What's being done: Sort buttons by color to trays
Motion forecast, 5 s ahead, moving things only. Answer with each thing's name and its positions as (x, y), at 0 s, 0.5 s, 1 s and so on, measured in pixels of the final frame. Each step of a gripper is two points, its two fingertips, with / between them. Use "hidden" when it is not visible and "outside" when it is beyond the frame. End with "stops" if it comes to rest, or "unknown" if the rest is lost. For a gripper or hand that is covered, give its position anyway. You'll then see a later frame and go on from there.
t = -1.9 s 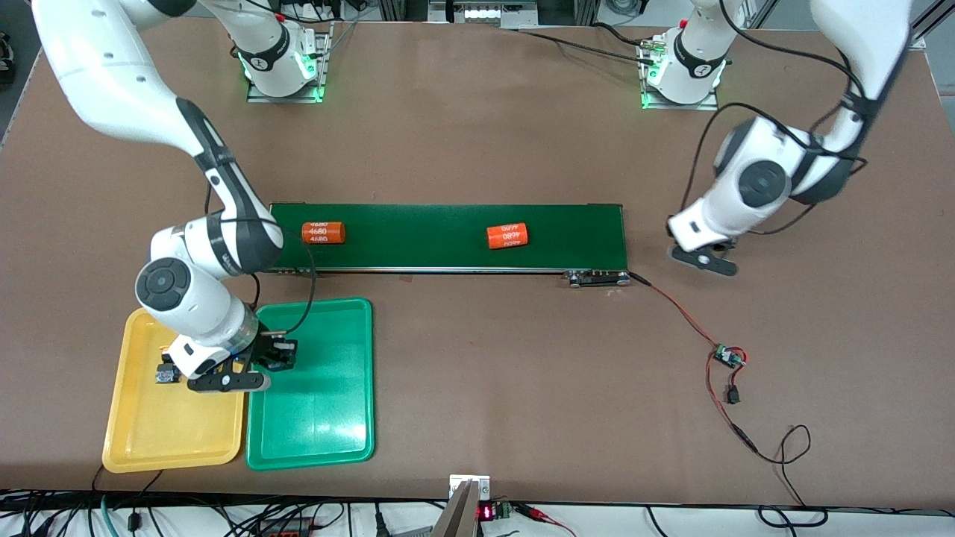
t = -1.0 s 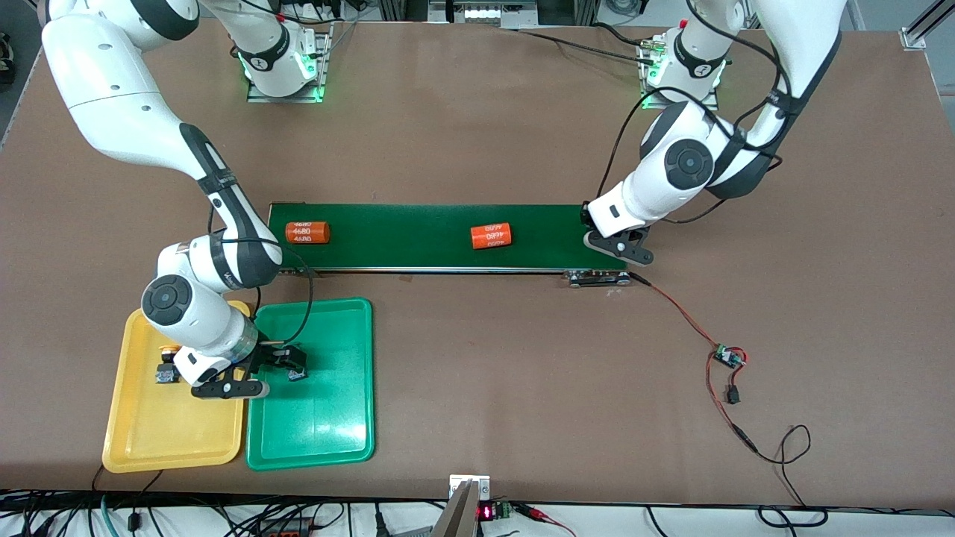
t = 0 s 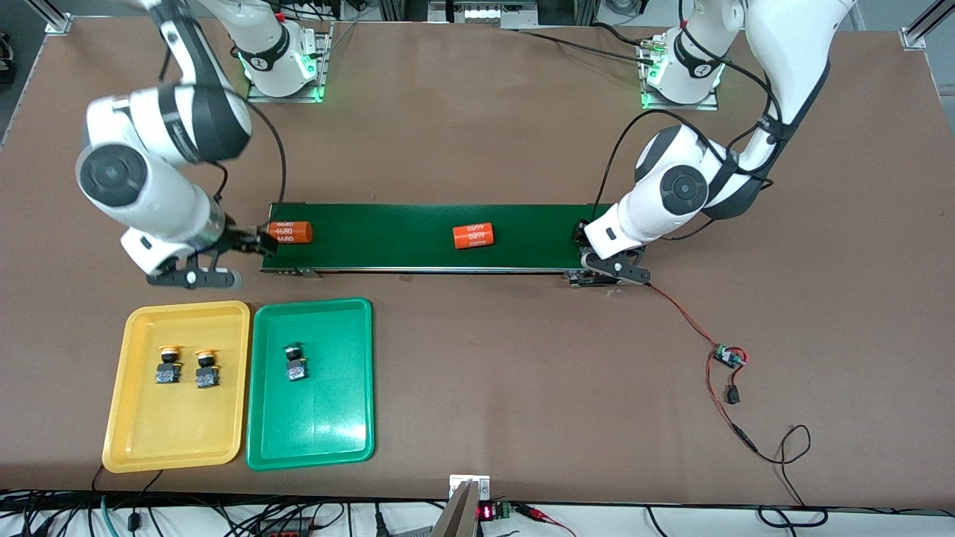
orange cylinder with white print: (289, 233) (281, 232) (273, 231) (255, 234) (230, 242) (222, 248) stops
orange cylinder with white print: (473, 236) (465, 236) (456, 236) (447, 236) (438, 236) (429, 236) (421, 236) (412, 236) (403, 236) (394, 236) (385, 236)
green-capped push button: (585, 237) (580, 242) (571, 242) (562, 242) (553, 242) (544, 242) (535, 242) (526, 242) (517, 242) (509, 242) (500, 242)
robot's left gripper: (579, 242)/(604, 251) (603, 249)/(645, 259) (696, 273)/(743, 272) (777, 275)/(829, 267) (836, 253)/(893, 244) (818, 252)/(876, 247) (826, 247)/(885, 243) (843, 222)/(905, 218) (832, 216)/(892, 212) (833, 206)/(894, 202) (830, 207)/(891, 203)
robot's right gripper: (217, 256)/(266, 258) (199, 213)/(251, 211) (161, 202)/(213, 199) (135, 196)/(184, 197) (131, 195)/(179, 197) (135, 195)/(184, 196) (137, 196)/(185, 197) (145, 197)/(193, 197) (204, 206)/(250, 210) (264, 209)/(310, 216) (333, 220)/(377, 229)

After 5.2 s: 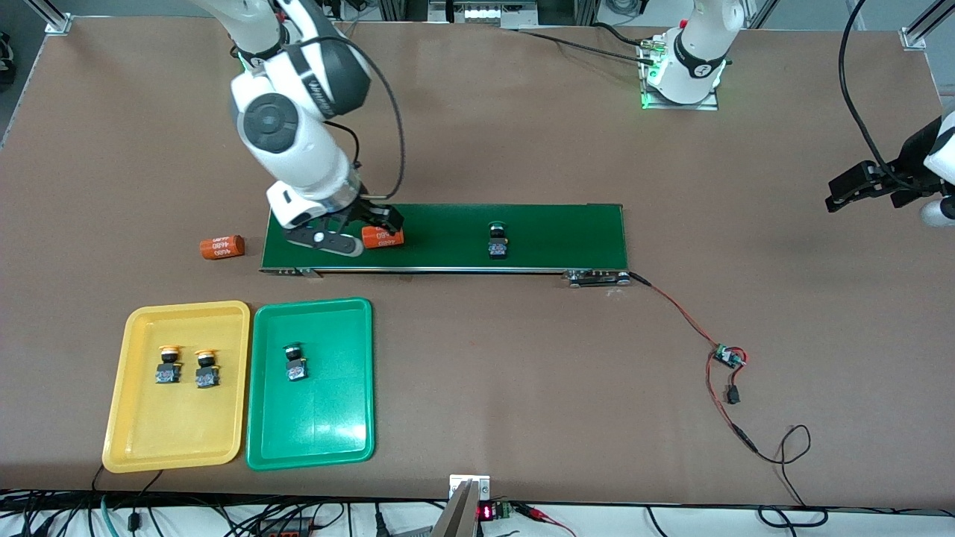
orange cylinder with white print: (382, 236) (373, 236) (365, 236) (356, 235) (347, 234) (338, 234) (329, 234) (320, 234) hidden hidden hidden
green-capped push button: (497, 242) (488, 242) (479, 242) (470, 241) (464, 238) (459, 235) (456, 233) (451, 234) (415, 262) (367, 302) (331, 334)
robot's left gripper: (830, 207)/(890, 203) (831, 207)/(891, 203) (831, 207)/(891, 203) (850, 158)/(918, 155) (848, 207)/(910, 202) (880, 202)/(942, 195) (859, 202)/(921, 198) (855, 198)/(919, 194) (860, 200)/(924, 195) (872, 201)/(935, 195) (843, 208)/(907, 205)
robot's right gripper: (348, 222)/(391, 232) (388, 224)/(429, 235) (399, 230)/(439, 241) (418, 225)/(457, 235) (422, 233)/(461, 237) (421, 234)/(461, 237) (420, 236)/(459, 239) (428, 241)/(450, 243) (416, 260)/(433, 261) (315, 328)/(335, 330) (323, 344)/(341, 346)

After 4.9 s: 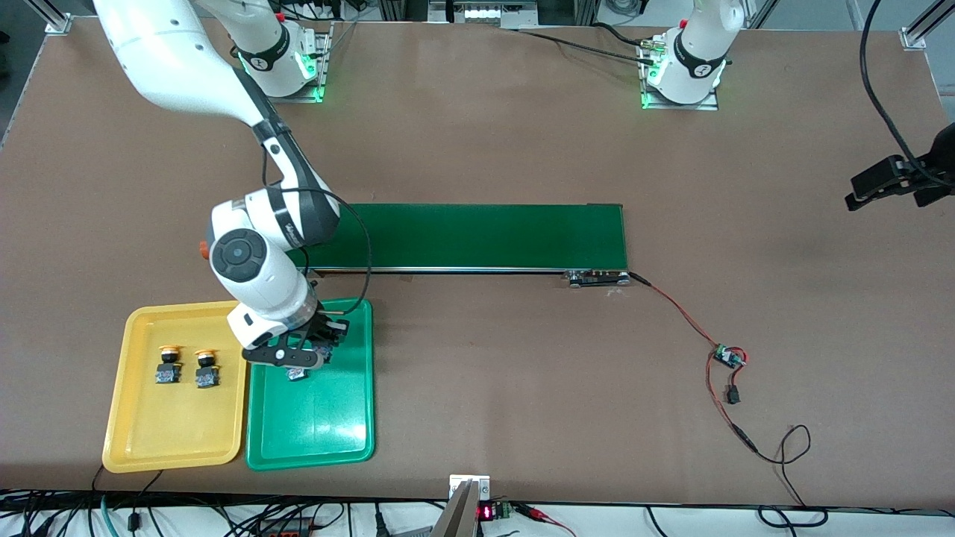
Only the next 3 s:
orange cylinder with white print: hidden hidden hidden (269, 234) (251, 249) (243, 268) (248, 283)
green-capped push button: (331, 331) (331, 343) (331, 355) stops
robot's left gripper: (849, 205)/(912, 202) (845, 211)/(908, 208) (866, 214)/(928, 208) (860, 214)/(922, 209) stops
robot's right gripper: (317, 341)/(335, 343) (314, 346)/(340, 348) (284, 351)/(325, 357) (169, 316)/(218, 322) (57, 195)/(114, 200) (73, 172)/(127, 176) (84, 177)/(139, 179)

